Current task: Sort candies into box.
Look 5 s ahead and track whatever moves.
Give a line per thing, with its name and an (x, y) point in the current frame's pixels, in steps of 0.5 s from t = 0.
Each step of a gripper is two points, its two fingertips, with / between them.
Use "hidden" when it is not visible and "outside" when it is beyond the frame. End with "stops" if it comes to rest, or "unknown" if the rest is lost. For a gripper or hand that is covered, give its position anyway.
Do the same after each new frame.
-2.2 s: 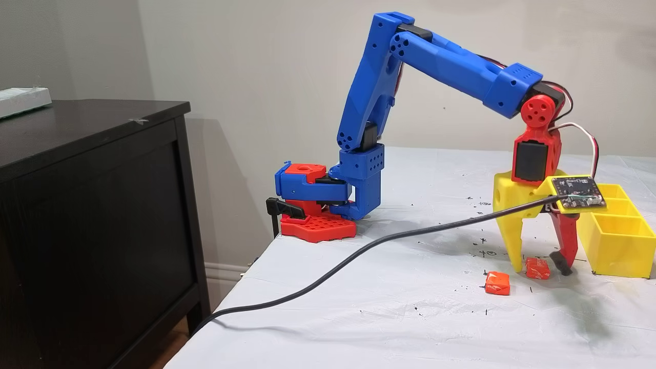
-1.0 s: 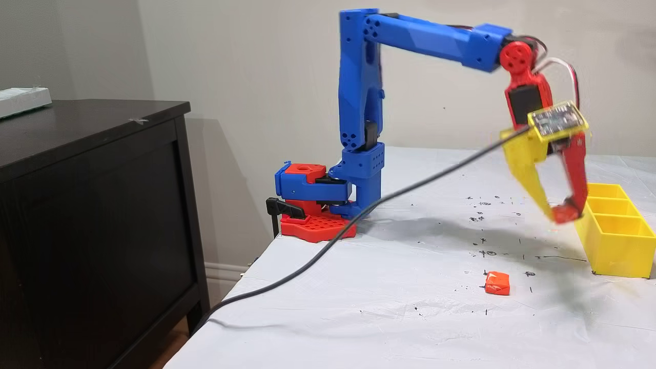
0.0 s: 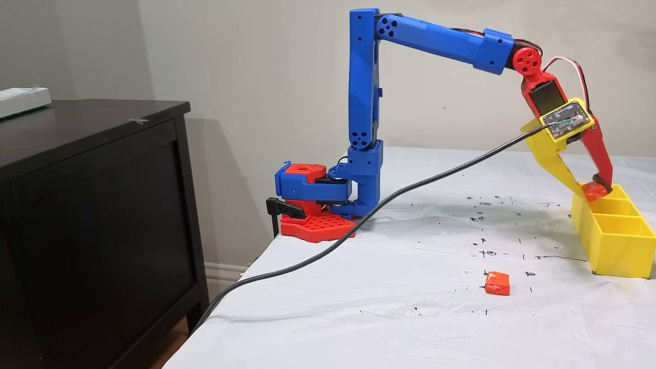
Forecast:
yellow and red gripper: (586, 200)/(609, 191) (589, 202)/(607, 195) (592, 204)/(605, 199) (596, 206)/(603, 203) (548, 192)/(556, 190) (503, 215)/(526, 215) (480, 246)/(527, 248) (473, 264)/(529, 268) (478, 273)/(531, 279) (477, 277)/(535, 282) (476, 282)/(539, 285)

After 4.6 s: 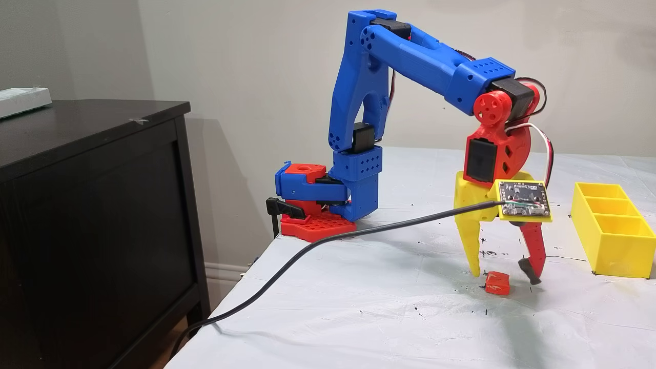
orange wrapped candy: (497, 283) (497, 283) (515, 263) (532, 244) (552, 227) (583, 219) (610, 215) (618, 227) hidden hidden hidden
yellow and red gripper: (477, 278)/(536, 283) (476, 283)/(540, 286) (496, 266)/(548, 267) (517, 248)/(556, 247) (540, 233)/(569, 230) (572, 224)/(600, 221) (598, 216)/(628, 212) (604, 217)/(646, 208) (605, 213)/(646, 201) (591, 193)/(598, 190) (523, 169)/(529, 165)

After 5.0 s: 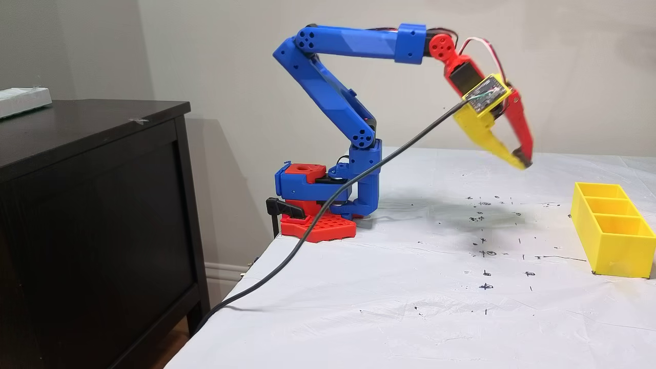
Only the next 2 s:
yellow and red gripper: (523, 169)/(529, 165) (473, 205)/(477, 201) (467, 214)/(473, 211) (471, 219)/(478, 214) (468, 219)/(474, 216)

